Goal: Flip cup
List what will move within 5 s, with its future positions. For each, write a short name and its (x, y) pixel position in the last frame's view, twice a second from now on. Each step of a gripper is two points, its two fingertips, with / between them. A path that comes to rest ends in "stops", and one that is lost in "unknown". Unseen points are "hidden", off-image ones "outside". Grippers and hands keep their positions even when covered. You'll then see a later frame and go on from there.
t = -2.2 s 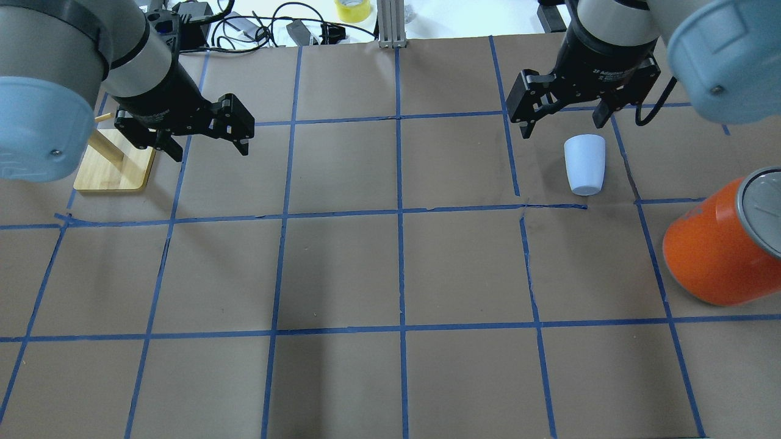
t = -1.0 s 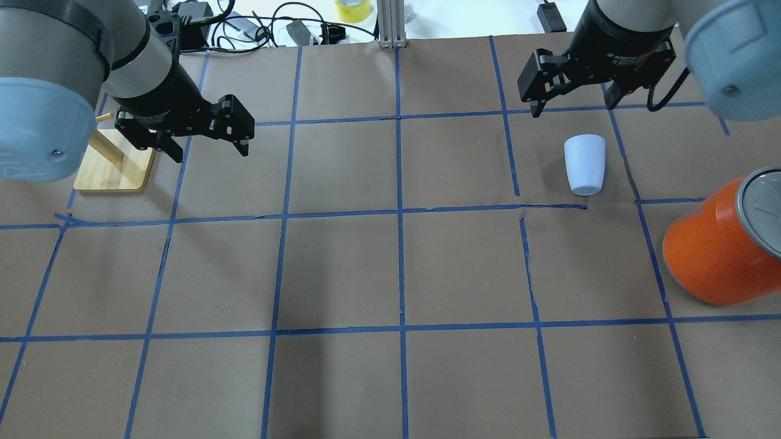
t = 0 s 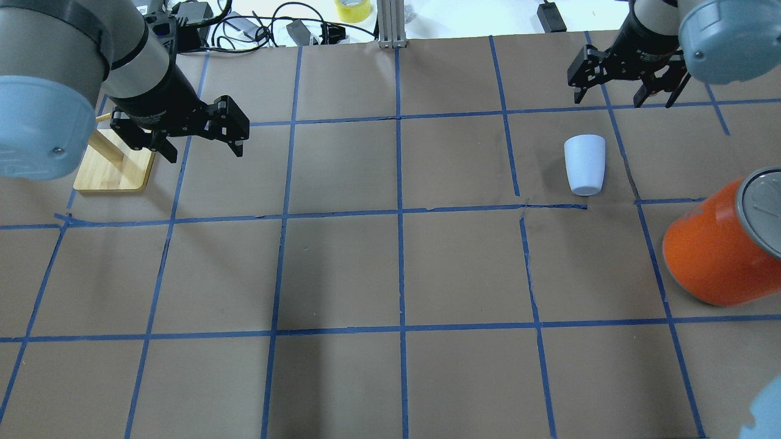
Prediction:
pale blue cup: (585, 165) (585, 165) (585, 165) (585, 165) (586, 167) (586, 167) (586, 163) (579, 155) (521, 156) (464, 157) (424, 171)
robot's left gripper: (178, 158)/(238, 151) (179, 160)/(239, 153) (179, 160)/(239, 154) (178, 160)/(238, 154) (174, 160)/(235, 154) (175, 162)/(236, 155) (174, 162)/(235, 156) (173, 160)/(234, 154) (170, 154)/(231, 149) (153, 153)/(213, 145) (133, 153)/(192, 143)
robot's right gripper: (579, 98)/(633, 102) (570, 117)/(617, 120) (561, 142)/(605, 145) (561, 151)/(604, 154) (561, 165)/(603, 166) (561, 160)/(602, 159) (561, 158)/(599, 155) (557, 142)/(593, 136) (489, 119)/(524, 107) (415, 159)/(443, 131) (396, 182)/(409, 148)

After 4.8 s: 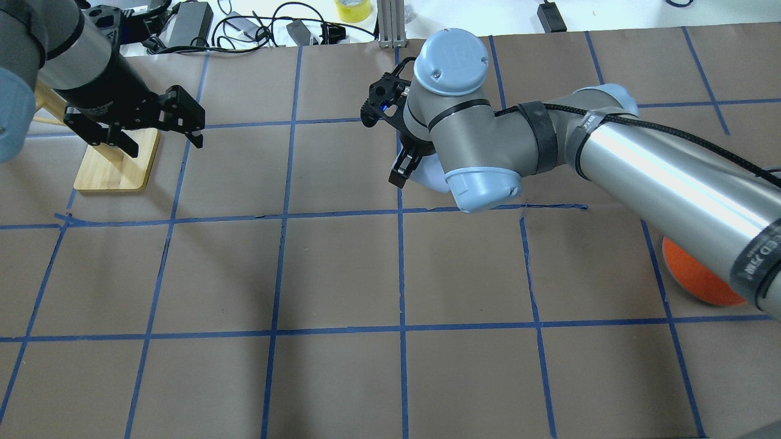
pale blue cup: (430, 172) (416, 171) (386, 180) (380, 194) stops
robot's left gripper: (141, 152)/(200, 143) (129, 154)/(188, 143) (129, 155)/(188, 144) (130, 157)/(189, 146) (130, 158)/(189, 147) (133, 160)/(192, 149) (185, 161)/(234, 146) (265, 156)/(304, 137) (313, 168)/(350, 151) (337, 178)/(372, 163) (351, 187)/(384, 172)
robot's right gripper: (402, 174)/(422, 142) (395, 190)/(400, 155) (372, 198)/(372, 165) (366, 209)/(366, 176) (367, 209)/(367, 171) (389, 183)/(397, 143) (452, 148)/(479, 109) (529, 121)/(575, 90) (578, 110)/(638, 93) (578, 107)/(647, 105) (549, 111)/(618, 113)

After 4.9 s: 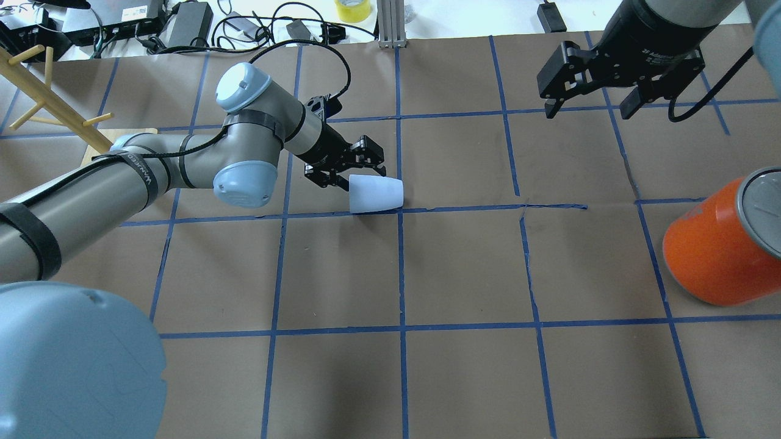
pale blue cup: (376, 194) (375, 192) (366, 181) (320, 155) (274, 130) (225, 124) (227, 137) (231, 145) stops
robot's left gripper: (349, 185)/(382, 171) (363, 186)/(380, 179) (362, 158)/(368, 155) (337, 139)/(339, 138) (282, 103)/(284, 103) (236, 103)/(239, 104) (237, 118)/(239, 118) (240, 126)/(243, 126) (221, 126)/(249, 128) (172, 113)/(226, 114) (142, 130)/(207, 125)
robot's right gripper: (551, 111)/(620, 113) (545, 111)/(612, 114) (544, 110)/(610, 113) (545, 110)/(612, 112) (541, 109)/(608, 113) (539, 113)/(605, 118) (540, 97)/(606, 101) (545, 100)/(611, 103) (554, 96)/(623, 97) (554, 89)/(623, 90) (557, 90)/(621, 92)

